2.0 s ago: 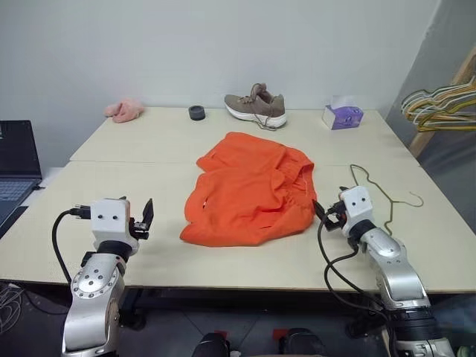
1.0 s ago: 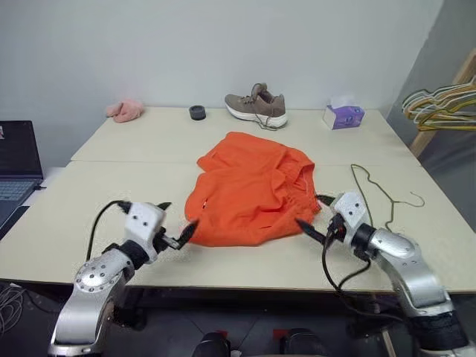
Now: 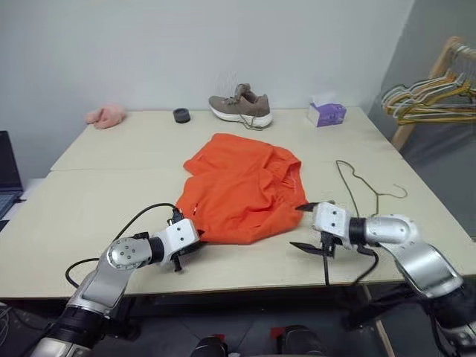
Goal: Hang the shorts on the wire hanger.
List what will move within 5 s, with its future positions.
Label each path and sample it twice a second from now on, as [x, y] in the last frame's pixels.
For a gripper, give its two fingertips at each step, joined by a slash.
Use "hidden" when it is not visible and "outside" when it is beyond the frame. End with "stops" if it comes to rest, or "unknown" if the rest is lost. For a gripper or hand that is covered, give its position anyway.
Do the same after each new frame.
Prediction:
orange shorts: [240, 191] [234, 187] [234, 179] [236, 201] [238, 223] [236, 231] [232, 233] [227, 236] [232, 234] [233, 235] [227, 237]
olive green wire hanger: [366, 195] [364, 194] [365, 194] [364, 194] [364, 194] [364, 194] [361, 192] [355, 192] [357, 196] [355, 198] [335, 155]
left gripper: [205, 231]/[208, 242] [191, 230]/[193, 233] [193, 219]/[195, 222] [192, 247]/[194, 257] [190, 275]/[193, 292] [209, 238]/[221, 271] [230, 217]/[239, 254] [237, 219]/[245, 257] [233, 217]/[242, 254] [227, 199]/[242, 231] [191, 157]/[214, 179]
right gripper: [289, 242]/[295, 208] [280, 213]/[273, 197] [286, 187]/[285, 184] [297, 222]/[292, 209] [308, 257]/[299, 235] [309, 216]/[317, 185] [346, 190]/[372, 184] [351, 193]/[374, 187] [356, 198]/[369, 193] [361, 193]/[364, 191] [347, 147]/[349, 144]

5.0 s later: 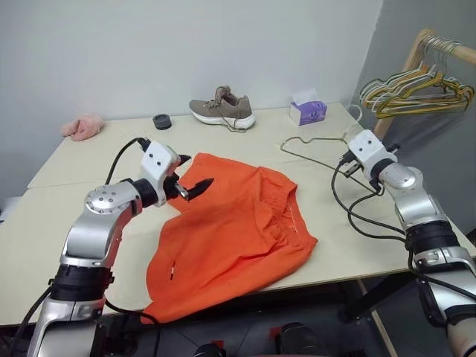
orange shorts: [227, 237] [224, 235] [222, 237] [222, 237] [222, 237] [220, 238] [219, 238] [219, 238] [218, 239] [219, 239] [214, 241]
olive green wire hanger: [335, 155] [263, 173] [249, 174] [247, 181] [249, 198] [253, 205] [254, 213] [282, 207] [317, 202] [343, 207] [323, 206]
left gripper: [191, 157]/[214, 179] [206, 165]/[223, 185] [223, 194]/[231, 208] [226, 203]/[229, 208] [220, 217]/[222, 220] [225, 221]/[227, 225] [225, 227]/[226, 231] [201, 203]/[208, 210] [188, 209]/[198, 219] [201, 234]/[209, 246] [203, 233]/[211, 246]
right gripper: [347, 147]/[349, 144] [279, 159]/[279, 156] [263, 161]/[263, 158] [261, 176]/[261, 163] [287, 204]/[295, 166] [295, 228]/[292, 205] [294, 224]/[295, 218] [318, 229]/[319, 225] [344, 240]/[346, 237] [357, 255]/[358, 252] [337, 251]/[338, 248]

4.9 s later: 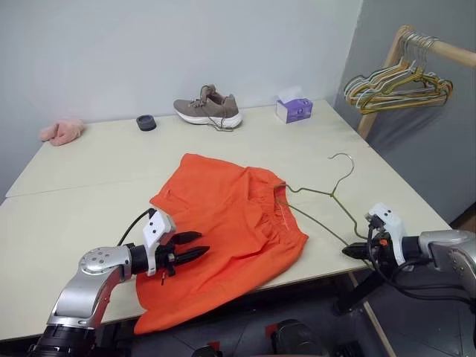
orange shorts: [214, 241] [215, 240] [217, 237] [215, 236] [212, 240] [207, 243] [206, 244] [202, 246] stops
olive green wire hanger: [326, 206] [308, 206] [293, 191] [268, 181] [249, 186] [238, 192] [235, 193] [230, 194] [228, 192] [224, 188] [211, 186]
left gripper: [202, 234]/[210, 248] [205, 227]/[213, 241] [206, 215]/[215, 228] [180, 169]/[200, 188] [187, 157]/[198, 186] [195, 172]/[206, 198] [199, 199]/[203, 206] [193, 209]/[196, 212] [194, 209]/[195, 211] [191, 209]/[193, 212] [180, 211]/[181, 214]
right gripper: [341, 252]/[343, 249] [318, 249]/[319, 246] [300, 232]/[301, 229] [292, 211]/[294, 208] [285, 205]/[286, 202] [277, 204]/[278, 201] [275, 206]/[277, 195] [289, 235]/[299, 212] [274, 245]/[287, 223] [268, 238]/[280, 223] [272, 225]/[282, 213]

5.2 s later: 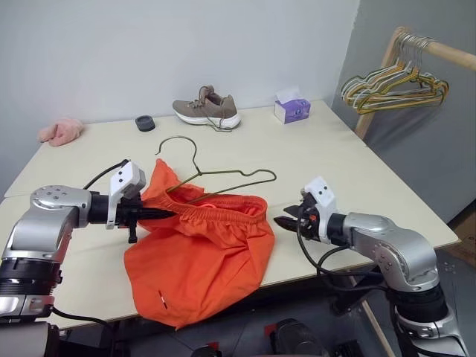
orange shorts: [199, 247] [200, 247] [199, 247] [206, 247] [205, 246] [208, 246] [207, 246] [212, 246] [225, 245] stops
olive green wire hanger: [205, 185] [208, 185] [208, 188] [204, 200] [198, 203] [207, 203] [201, 208] [206, 216] [221, 221] [225, 222] [227, 224]
left gripper: [176, 212]/[177, 215] [177, 212]/[179, 214] [178, 215]/[179, 217] [175, 228]/[176, 231] [168, 230]/[170, 232] [177, 233]/[178, 235] [170, 236]/[171, 238] [175, 237]/[176, 239] [197, 237]/[198, 240] [200, 239]/[202, 241] [201, 240]/[202, 242]
right gripper: [273, 219]/[283, 210] [252, 230]/[267, 216] [255, 222]/[263, 215] [272, 210]/[275, 207] [271, 209]/[274, 206] [274, 213]/[277, 210] [274, 214]/[276, 211] [270, 216]/[272, 212] [264, 218]/[266, 212] [279, 234]/[283, 212] [273, 229]/[277, 209]

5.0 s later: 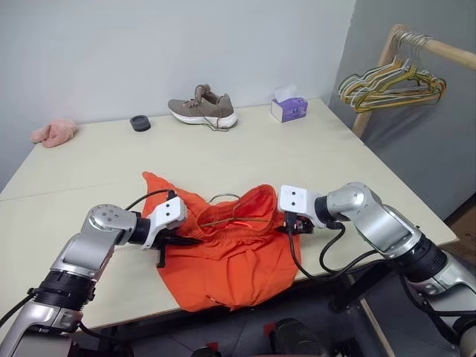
orange shorts: [225, 245] [226, 247] [238, 244] [260, 238] [303, 226] [354, 212] [396, 204] [439, 195] [440, 199] [442, 205] [442, 208]
olive green wire hanger: [227, 224] [231, 224] [251, 217] [288, 205] [351, 193] [402, 193] hidden hidden hidden hidden hidden
left gripper: [201, 240]/[202, 242] [202, 240]/[204, 242] [188, 213]/[194, 220] [180, 179]/[192, 194] [246, 178]/[257, 201] [283, 156]/[299, 191] [294, 155]/[311, 192] [305, 153]/[324, 193] [311, 153]/[330, 193] [314, 152]/[333, 193] [293, 143]/[316, 178]
right gripper: [273, 229]/[277, 209] [267, 225]/[268, 218] [281, 225]/[282, 222] [309, 228]/[310, 225] [358, 225]/[360, 222] [396, 226]/[398, 223] outside outside outside outside outside

